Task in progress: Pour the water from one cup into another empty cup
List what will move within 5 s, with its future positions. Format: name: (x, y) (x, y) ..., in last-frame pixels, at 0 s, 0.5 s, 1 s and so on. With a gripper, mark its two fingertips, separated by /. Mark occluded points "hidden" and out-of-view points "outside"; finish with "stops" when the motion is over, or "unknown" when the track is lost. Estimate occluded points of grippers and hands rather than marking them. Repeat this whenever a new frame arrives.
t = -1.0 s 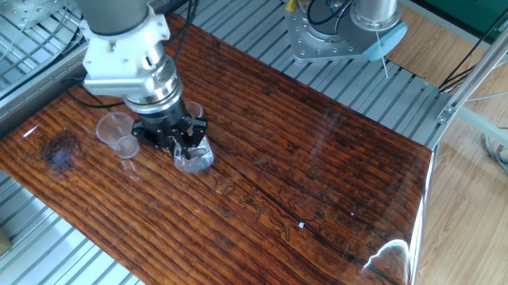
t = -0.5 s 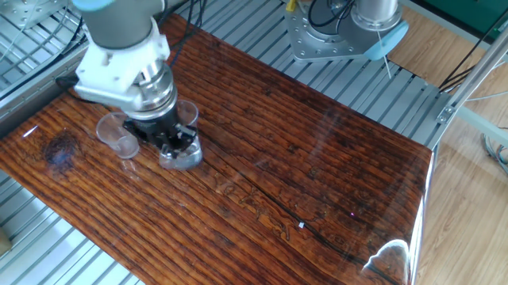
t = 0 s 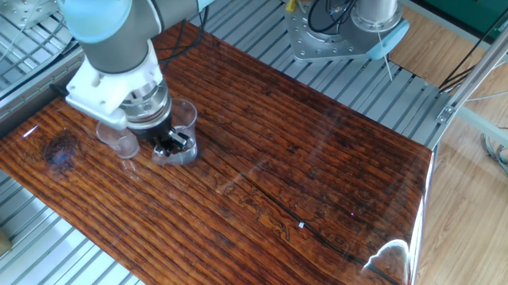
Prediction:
gripper: (166, 150)/(165, 149) (167, 150)/(166, 150) (168, 151)/(167, 151) (167, 150)/(167, 150) (168, 149)/(166, 148) (169, 147)/(165, 146) (172, 149)/(165, 146) (178, 152)/(165, 146) (182, 154)/(163, 146) (179, 155)/(158, 146) (157, 155)/(147, 151)

